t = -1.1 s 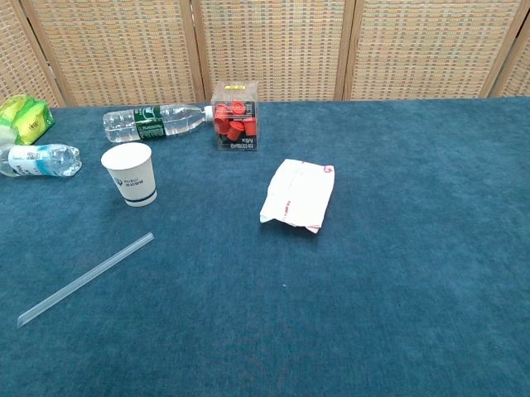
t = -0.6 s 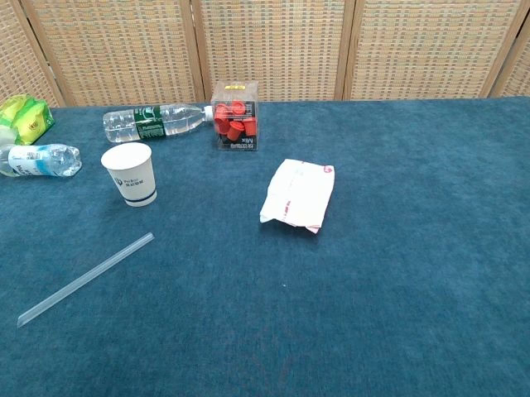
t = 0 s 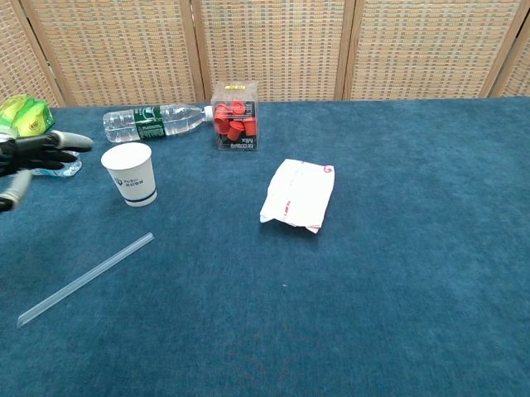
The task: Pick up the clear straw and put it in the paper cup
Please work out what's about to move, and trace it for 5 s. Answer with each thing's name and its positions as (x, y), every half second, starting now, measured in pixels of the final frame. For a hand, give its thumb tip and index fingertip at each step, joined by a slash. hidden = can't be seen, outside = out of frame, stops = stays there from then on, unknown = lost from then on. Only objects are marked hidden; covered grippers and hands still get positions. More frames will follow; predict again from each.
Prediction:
clear plastic straw: (87, 278) (87, 278) (87, 278) (92, 281) (96, 292) (97, 302) (98, 304) (98, 304) (98, 304) (98, 300) (99, 295)
five-fingered robot hand: (26, 172)/(92, 144) (87, 206)/(145, 182) (114, 232)/(170, 209) (129, 254)/(190, 230) (130, 280)/(200, 256) (124, 300)/(200, 274) (125, 287)/(182, 255) (129, 279)/(160, 261) (138, 304)/(160, 286) (147, 312)/(161, 298) (154, 315)/(158, 306)

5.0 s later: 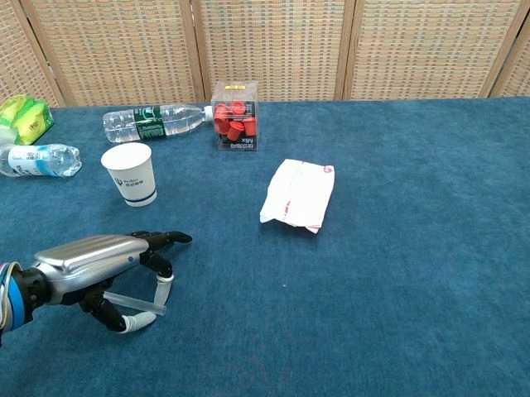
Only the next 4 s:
clear plastic straw: (99, 294) (96, 277) (83, 148) (60, 44) (92, 82) (123, 127) (147, 151) stops
five-fingered robot hand: (155, 315)/(158, 306) (154, 294)/(155, 285) (135, 179)/(134, 168) outside (88, 17)/(77, 11) (122, 63)/(113, 51) (129, 81)/(118, 45) outside outside

